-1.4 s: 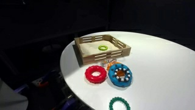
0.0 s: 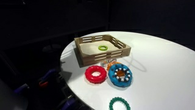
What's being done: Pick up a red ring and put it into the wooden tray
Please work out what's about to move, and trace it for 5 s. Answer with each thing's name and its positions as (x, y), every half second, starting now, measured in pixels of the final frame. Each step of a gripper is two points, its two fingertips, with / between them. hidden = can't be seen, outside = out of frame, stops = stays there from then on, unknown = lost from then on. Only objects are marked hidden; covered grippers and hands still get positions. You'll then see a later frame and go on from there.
robot gripper: outside outside (87, 8)/(85, 7) (93, 17)/(89, 15) (98, 30)/(93, 25) (99, 48)/(94, 39) (101, 65)/(94, 52) (102, 75)/(96, 62) (104, 84)/(99, 72) (102, 86)/(99, 77) (101, 83)/(99, 75)

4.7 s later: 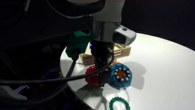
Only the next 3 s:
red ring: (96, 75) (97, 71) (97, 67) (98, 55) (99, 47) (99, 50) (99, 53)
robot gripper: (101, 87)/(99, 79) (101, 82)/(99, 74) (101, 76)/(100, 69) (101, 63)/(99, 57) (101, 55)/(100, 50) (100, 56)/(98, 49) (100, 57)/(97, 47)

